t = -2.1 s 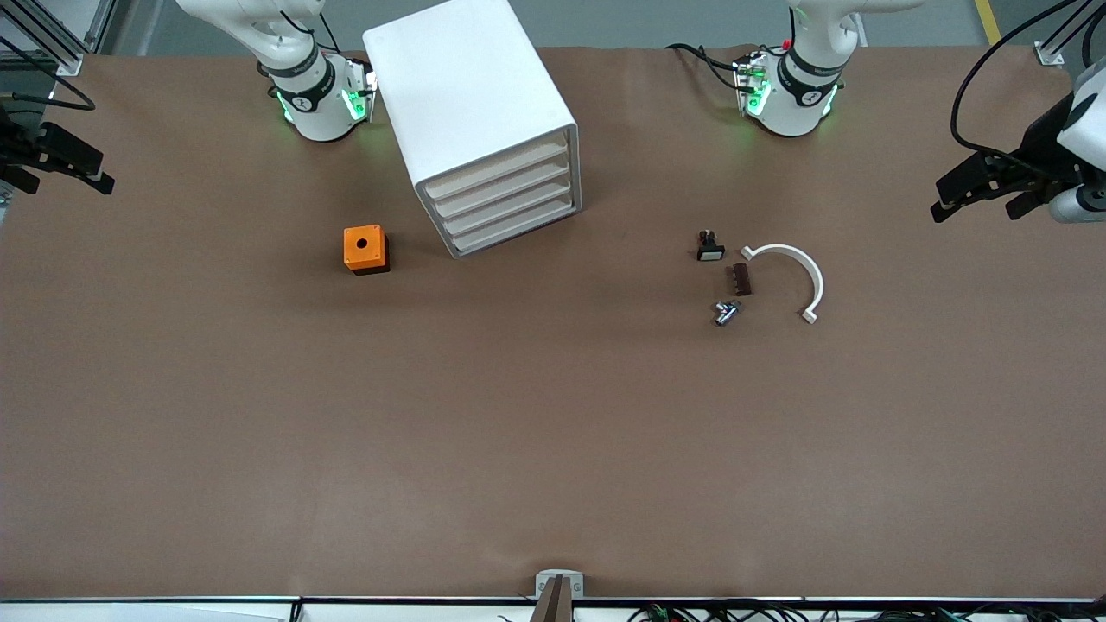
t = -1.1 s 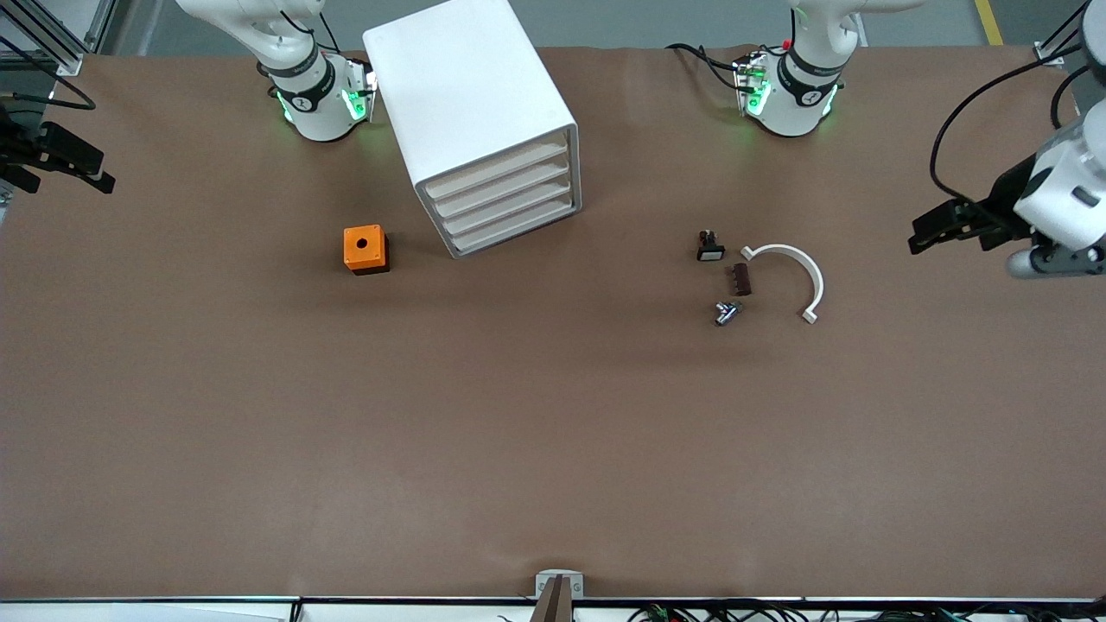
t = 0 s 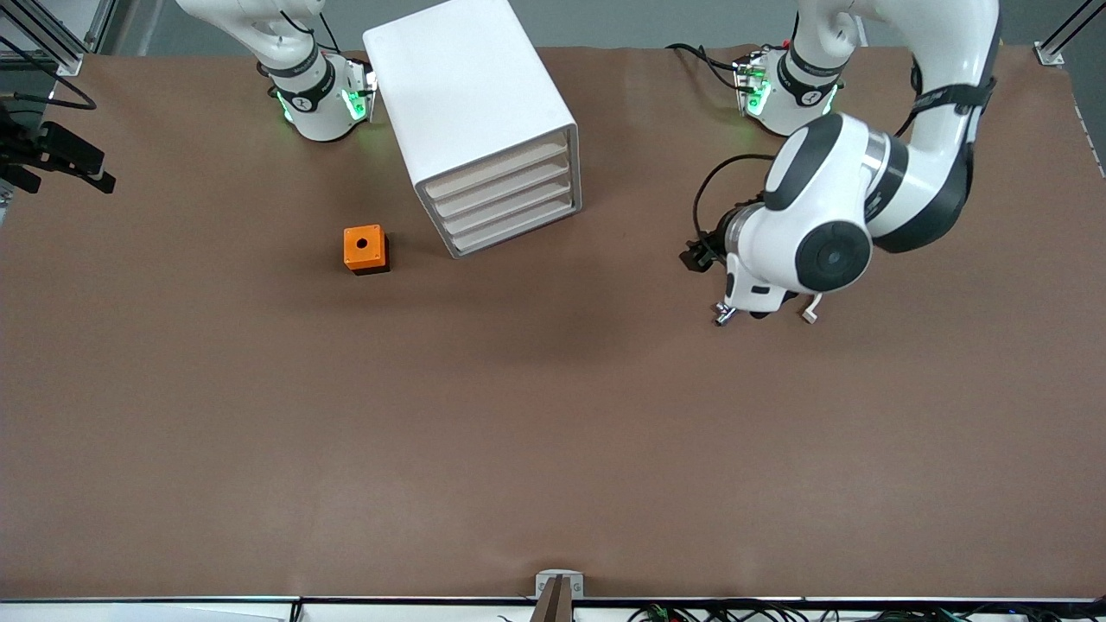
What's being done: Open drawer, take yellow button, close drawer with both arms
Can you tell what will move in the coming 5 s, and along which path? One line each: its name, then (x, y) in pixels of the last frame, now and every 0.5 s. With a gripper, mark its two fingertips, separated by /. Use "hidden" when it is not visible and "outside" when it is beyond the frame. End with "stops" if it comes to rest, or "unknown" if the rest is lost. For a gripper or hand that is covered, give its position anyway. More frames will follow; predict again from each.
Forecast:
white drawer: (475, 116) (475, 116) (475, 116) (475, 116) (475, 116) (475, 116) (475, 116) (480, 127) (496, 163) (512, 193) (517, 203)
yellow push button: hidden hidden hidden hidden hidden hidden hidden hidden (517, 173) (533, 199) (537, 211)
robot's left gripper: (689, 245)/(732, 209) (611, 233)/(629, 187) (570, 207)/(574, 175) (551, 184)/(553, 159) (540, 166)/(541, 145) (534, 143)/(534, 132) (535, 137)/(535, 133) (538, 142)/(538, 139) (559, 182)/(559, 178) (580, 215)/(580, 210) (587, 231)/(587, 222)
robot's right gripper: (41, 187)/(110, 187) (40, 187)/(110, 187) (45, 196)/(113, 197) (76, 252)/(139, 252) (78, 261)/(139, 262) (78, 263)/(139, 265) (81, 262)/(141, 269) (113, 255)/(170, 271) (192, 242)/(245, 271) (295, 231)/(343, 267) (408, 217)/(449, 255)

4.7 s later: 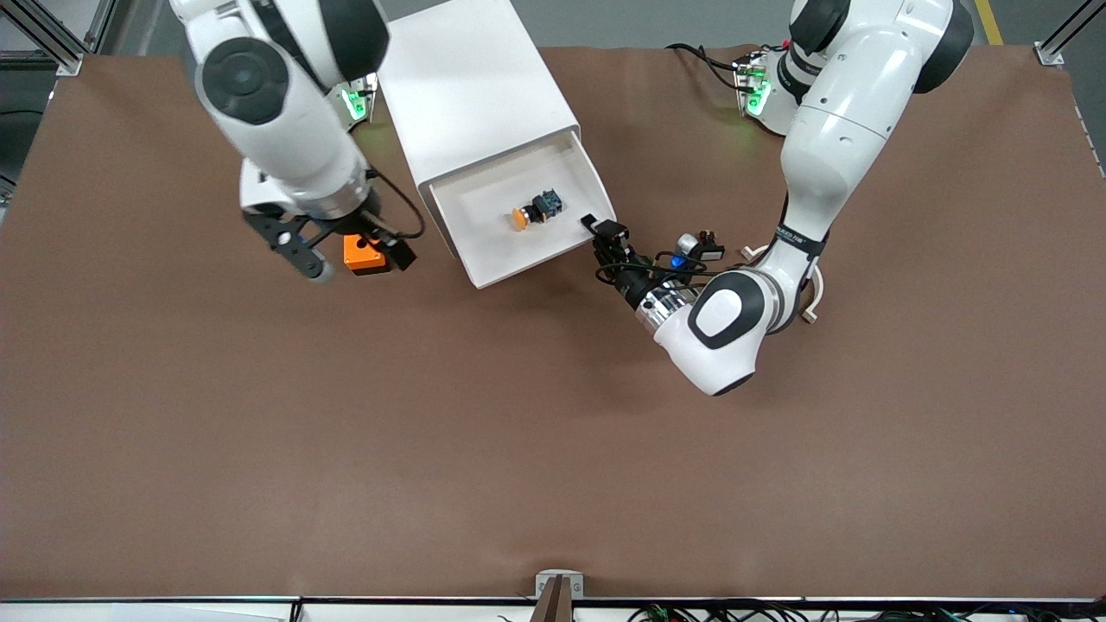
yellow push button: (537, 209) (536, 213) (535, 217) (534, 219) (534, 219) (534, 219) (539, 221) (499, 245) (373, 289) (253, 326) (185, 350)
robot's left gripper: (584, 222)/(584, 216) (587, 247)/(590, 224) (582, 272)/(598, 228) (594, 299)/(621, 253) (598, 328)/(635, 291) (607, 359)/(650, 329) (586, 345)/(631, 318) (589, 345)/(636, 321) (581, 339)/(629, 316) (536, 296)/(585, 280) (521, 280)/(571, 266)
robot's right gripper: (360, 224)/(403, 262) (442, 215)/(480, 254) (494, 211)/(528, 249) (510, 199)/(543, 237) (519, 197)/(551, 234) (521, 198)/(552, 235) (541, 202)/(555, 218) (518, 222)/(534, 237) (377, 268)/(398, 280) (238, 305)/(261, 313) (185, 336)/(208, 340)

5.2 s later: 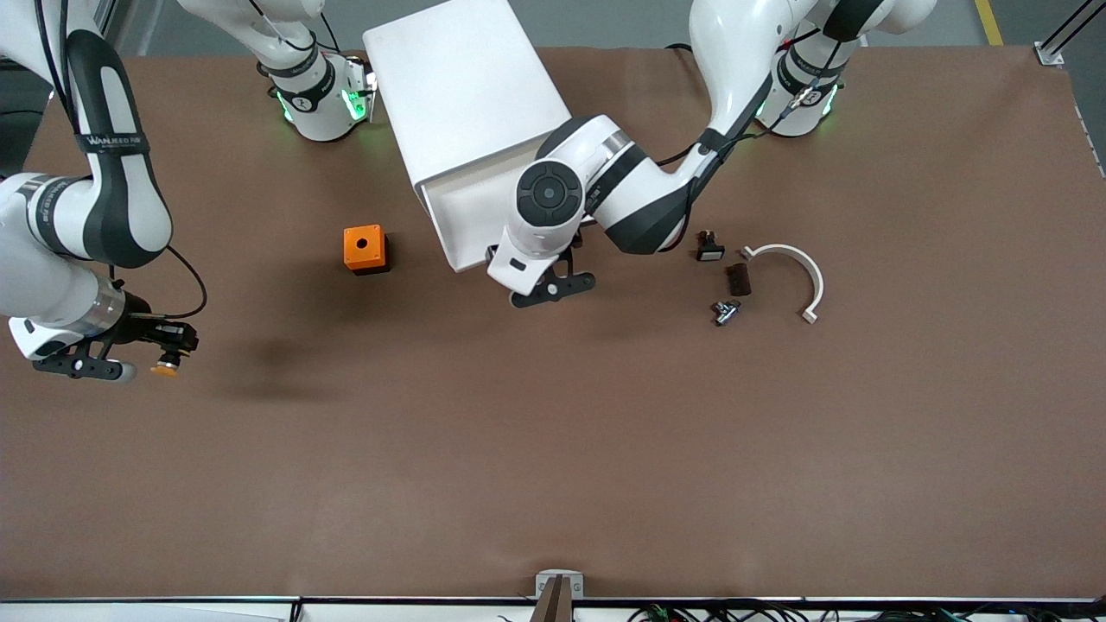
white drawer: (505, 187) (487, 148) (475, 116) stops
yellow push button: (168, 358) (173, 368) (194, 371) (202, 370) stops
robot's left gripper: (506, 263)/(555, 250) (484, 227)/(533, 217) (475, 207)/(523, 199) (469, 194)/(516, 186) (469, 195)/(516, 187) (492, 239)/(541, 223) (548, 295)/(595, 270) (588, 324)/(633, 296) (653, 321)/(704, 296) (786, 253)/(849, 243) (886, 218)/(949, 216)
robot's right gripper: (170, 342)/(192, 344) (171, 358)/(191, 359) (189, 360)/(209, 361) (200, 360)/(219, 360) (193, 362)/(228, 363) (179, 347)/(225, 348) (160, 304)/(211, 307) (122, 254)/(181, 256) (111, 245)/(173, 245) stops

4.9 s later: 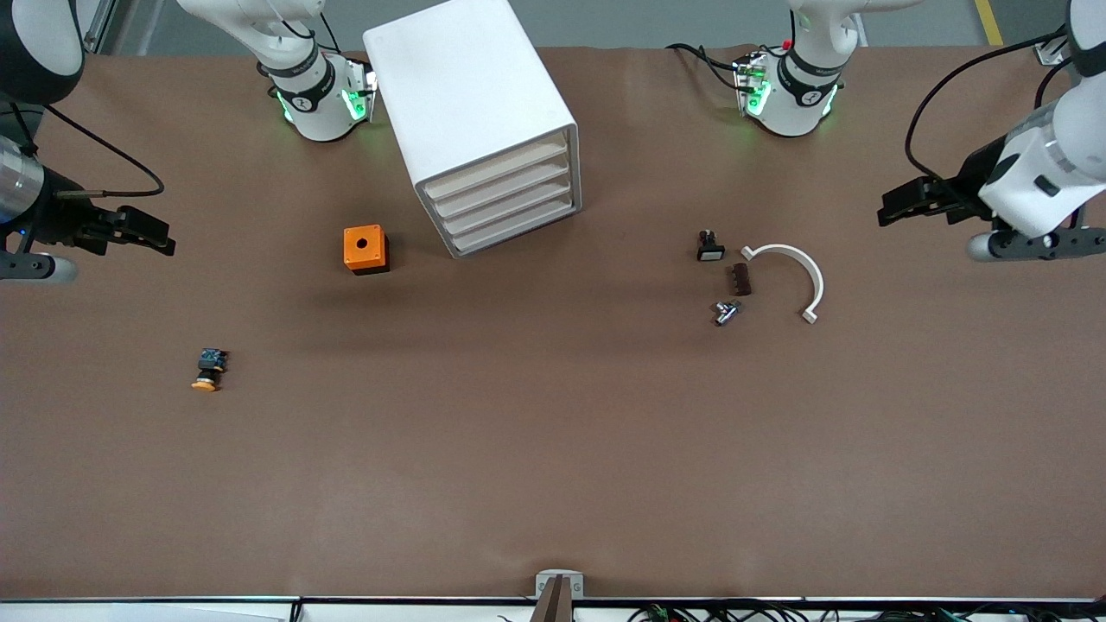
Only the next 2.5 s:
robot's left gripper: (880, 220)/(943, 217) (893, 230)/(959, 229) (903, 235)/(968, 233) (926, 230)/(996, 228) (930, 230)/(1002, 227) unknown
robot's right gripper: (107, 249)/(170, 249) (101, 250)/(165, 251) (82, 251)/(149, 251) (55, 217)/(125, 219) (45, 206)/(115, 208) unknown

